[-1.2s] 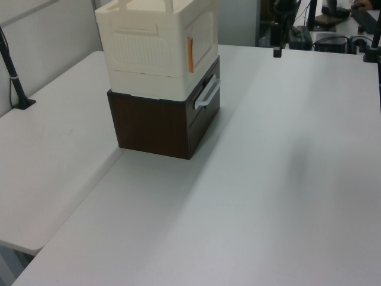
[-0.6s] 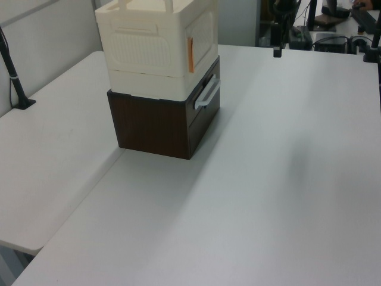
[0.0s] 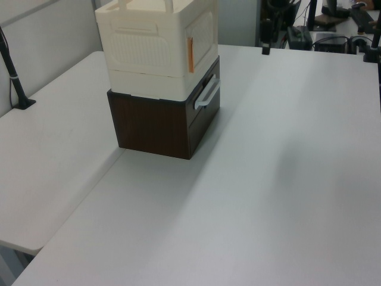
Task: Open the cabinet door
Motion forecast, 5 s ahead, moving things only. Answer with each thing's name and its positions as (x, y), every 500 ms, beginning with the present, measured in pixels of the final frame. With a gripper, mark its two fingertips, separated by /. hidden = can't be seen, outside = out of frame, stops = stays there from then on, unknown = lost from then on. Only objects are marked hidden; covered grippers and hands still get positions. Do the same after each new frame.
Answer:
cream cabinet door with orange handle: (201, 41) (201, 41) (201, 41) (201, 41) (201, 41) (201, 41) (202, 41) (214, 41) (227, 40) (238, 38) (245, 36)
gripper: (274, 43)/(267, 56) (236, 45)/(229, 57) (213, 32)/(206, 43) (204, 37)/(198, 49) (198, 43)/(191, 52) (194, 48)/(191, 52) (195, 50)/(193, 52) (214, 51)/(212, 54) (253, 48)/(246, 59) (280, 16)/(273, 31) (258, 6)/(249, 17)

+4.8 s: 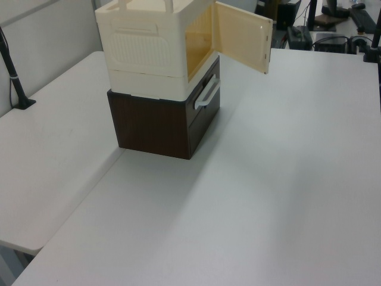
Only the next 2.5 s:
cream cabinet door with orange handle: (243, 37) (248, 35) (254, 29) (253, 23) (255, 25) (255, 26)
gripper: (267, 3)/(258, 15) (255, 18)/(245, 29) (264, 18)/(253, 30) (270, 44)/(261, 57) (278, 48)/(270, 61) (278, 50)/(270, 63)

